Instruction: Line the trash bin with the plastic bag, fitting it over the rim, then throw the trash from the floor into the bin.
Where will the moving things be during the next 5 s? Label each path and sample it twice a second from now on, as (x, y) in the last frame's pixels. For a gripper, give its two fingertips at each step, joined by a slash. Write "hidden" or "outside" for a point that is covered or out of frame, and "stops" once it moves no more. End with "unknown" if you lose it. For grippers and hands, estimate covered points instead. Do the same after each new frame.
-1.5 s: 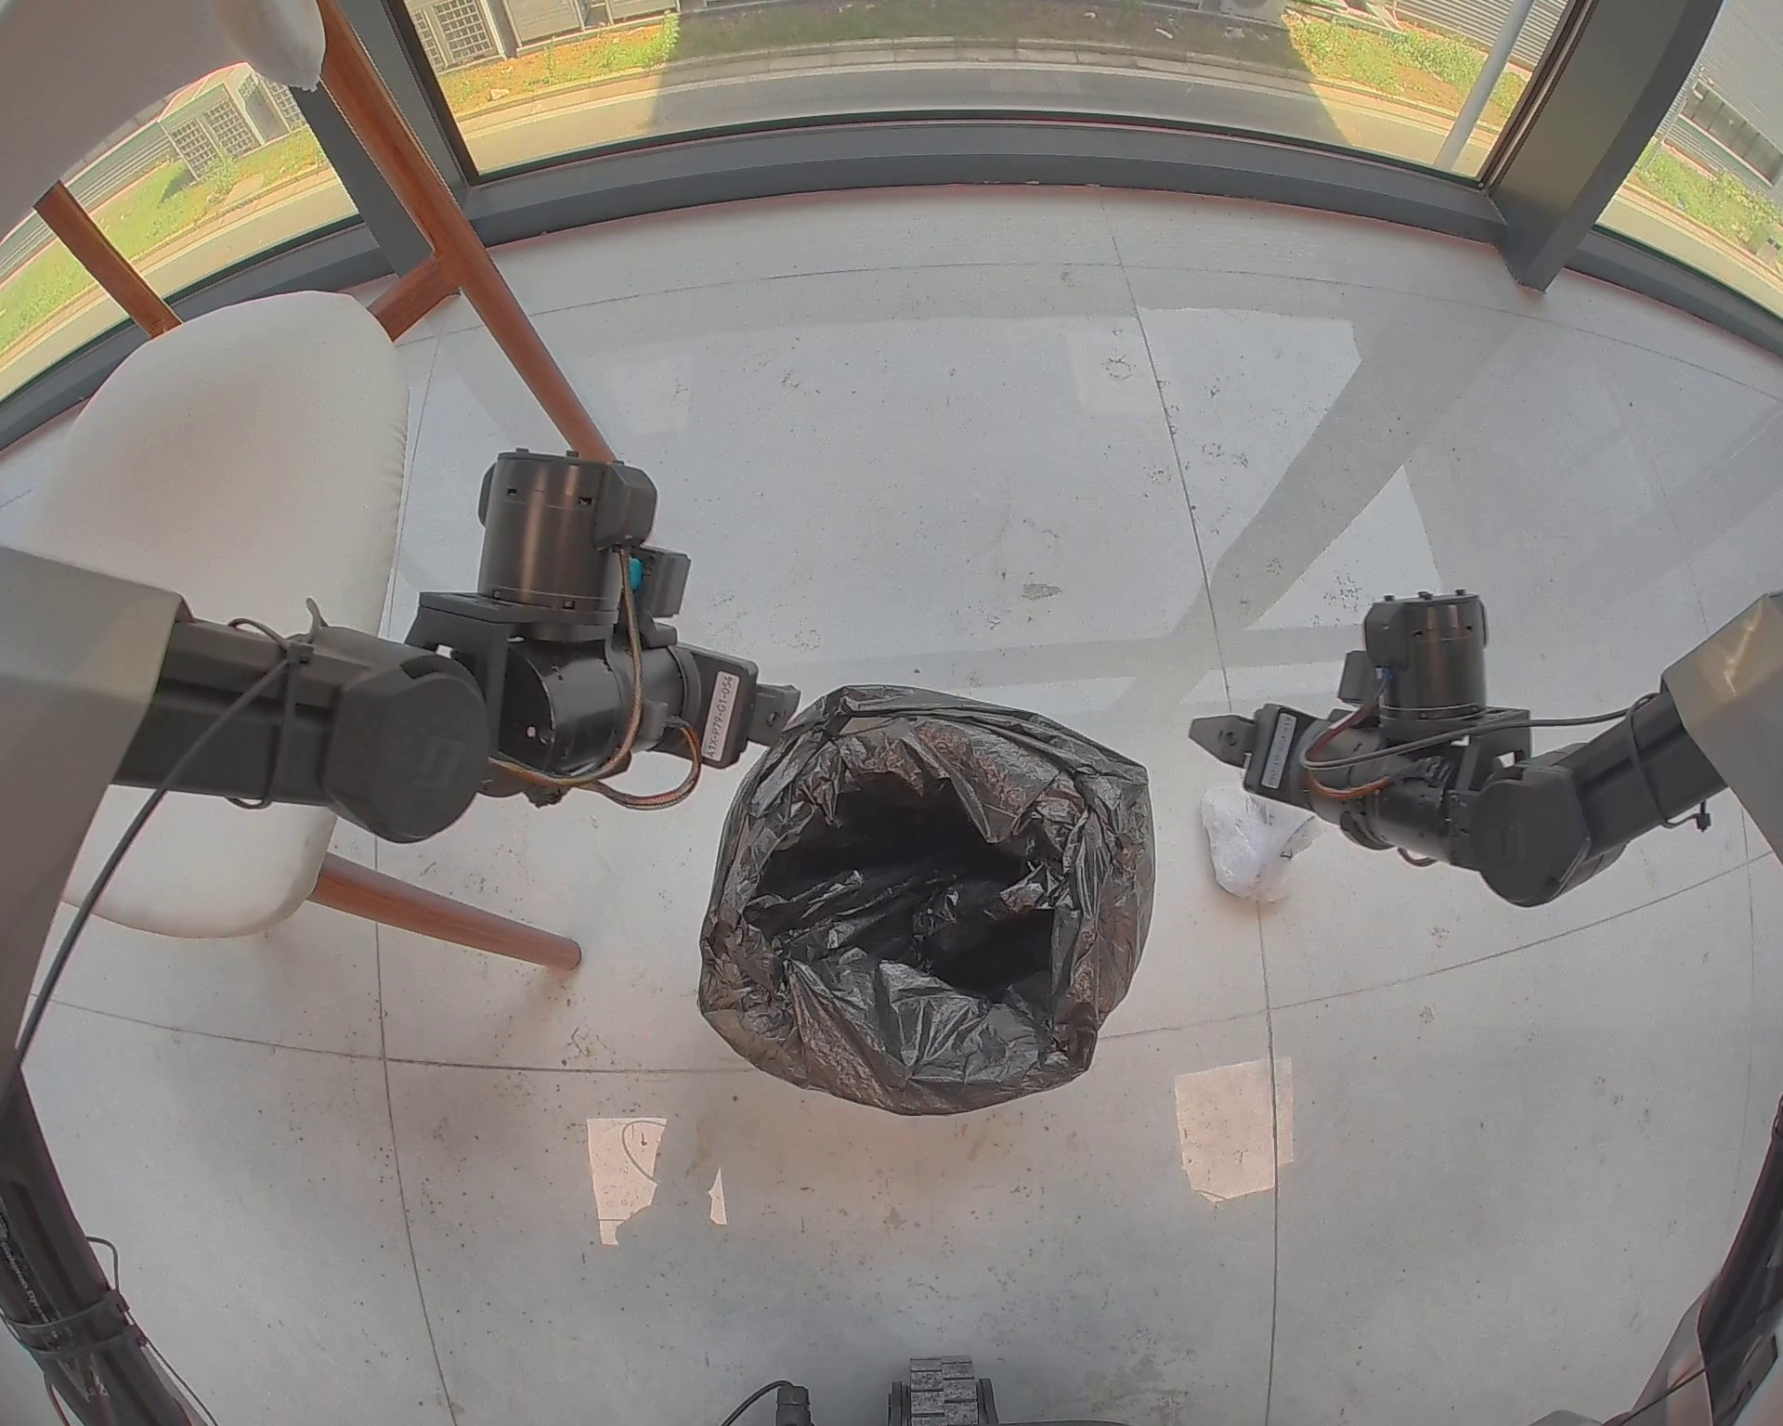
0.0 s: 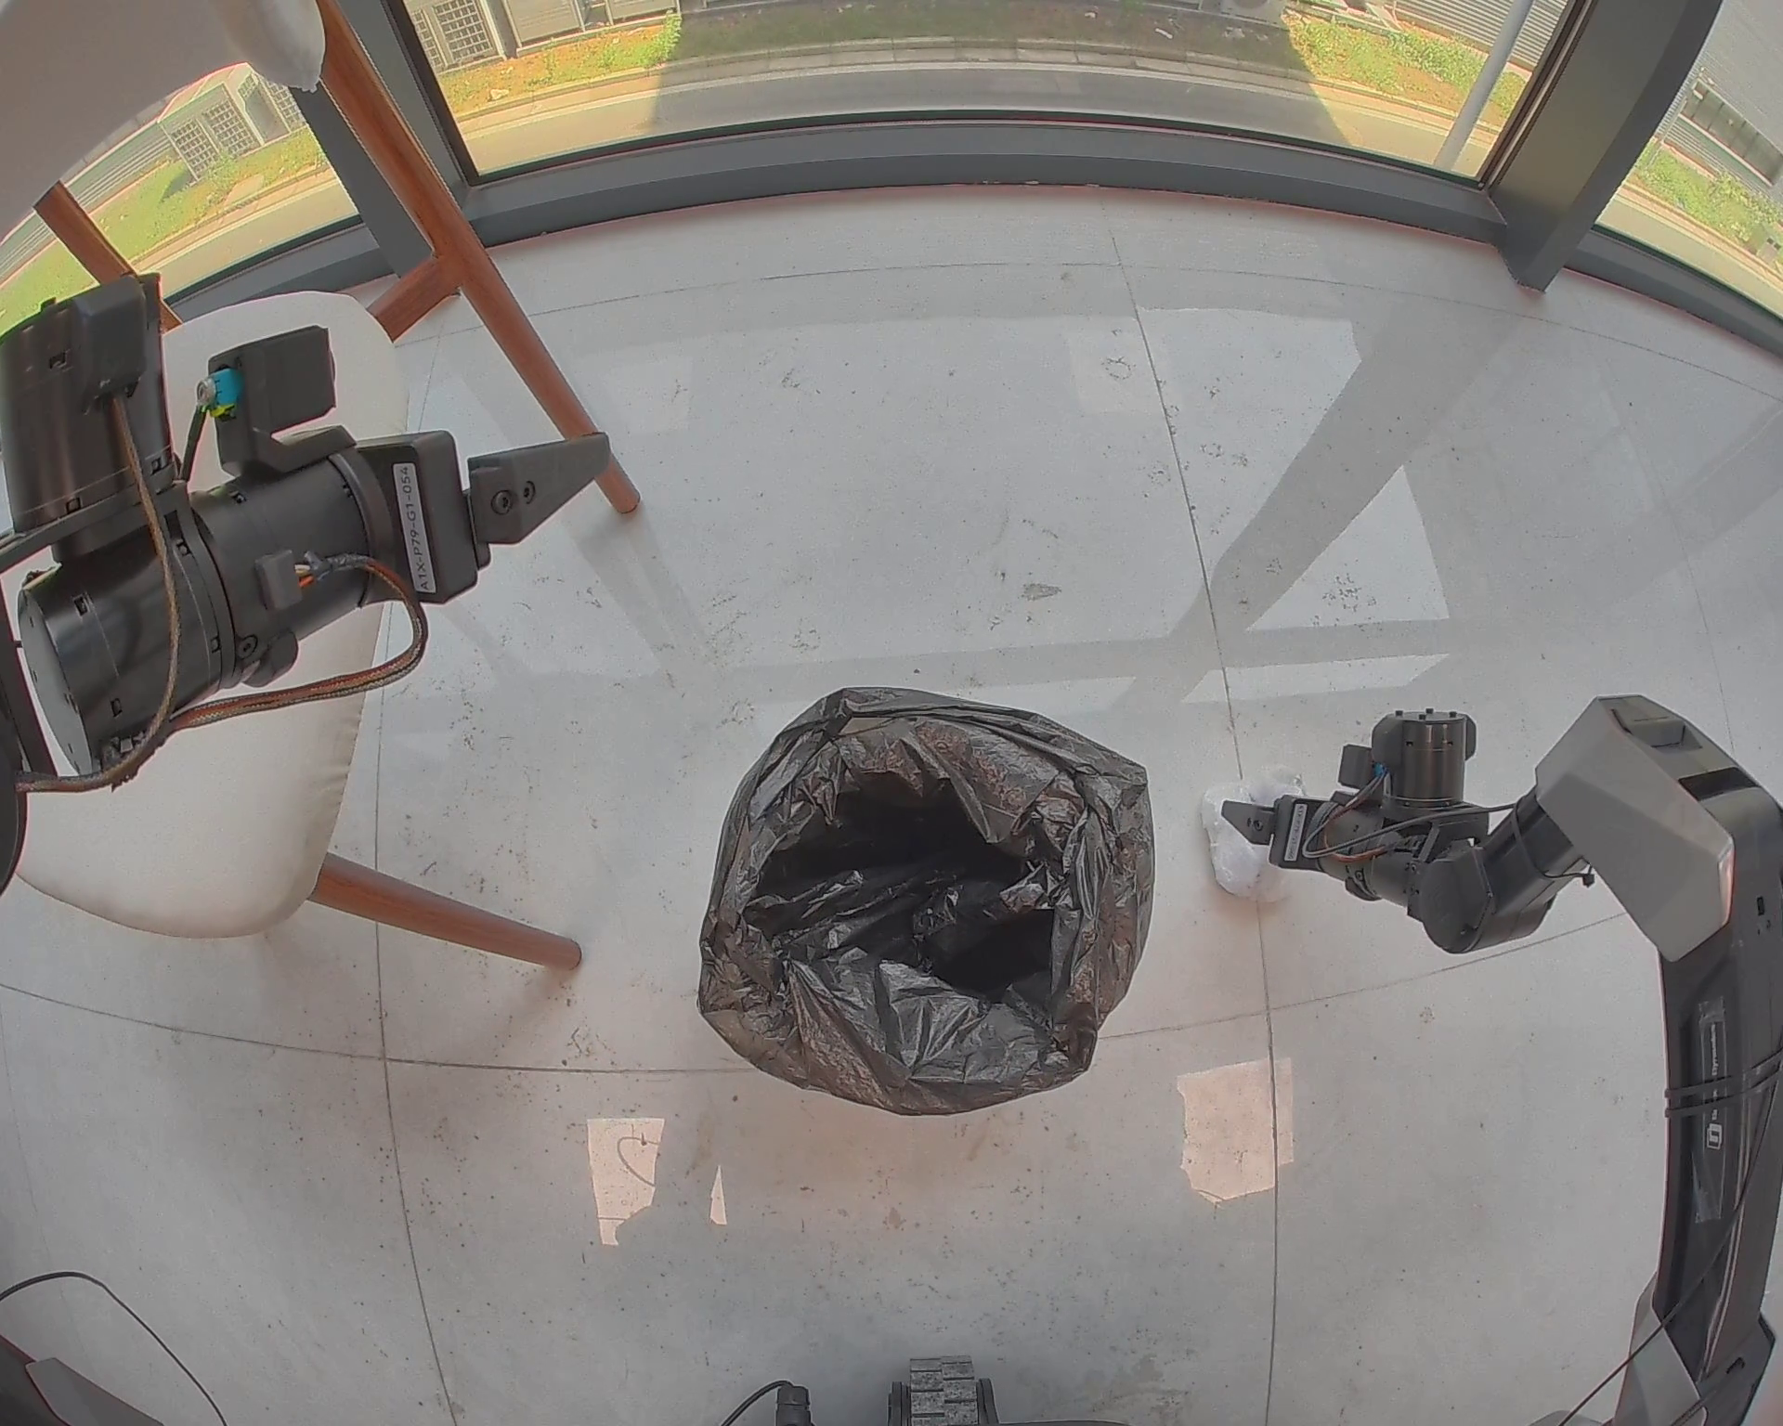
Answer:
crumpled white plastic trash: (1256, 838) (1264, 791) (1204, 804) (1098, 858) (994, 893) (936, 904) stops
robot's left gripper: (423, 461)/(592, 448) (426, 441)/(595, 426) (409, 443)/(576, 430) (357, 424)/(519, 414) (315, 397)/(472, 383) (227, 419)/(370, 393) (69, 757)/(184, 761) (85, 1114)/(204, 1178) (93, 1200)/(213, 1251) (85, 1196)/(207, 1258) (67, 1192)/(197, 1253)
robot's right gripper: (1231, 814)/(1320, 825) (1263, 836)/(1271, 836) (1298, 694)/(1307, 696) (1156, 833)/(1166, 829) (992, 870)/(1040, 851) (1116, 726)/(1249, 722) (1550, 729)/(1636, 778) (1652, 1114)/(1732, 1092) (1676, 1192)/(1772, 1129) stops

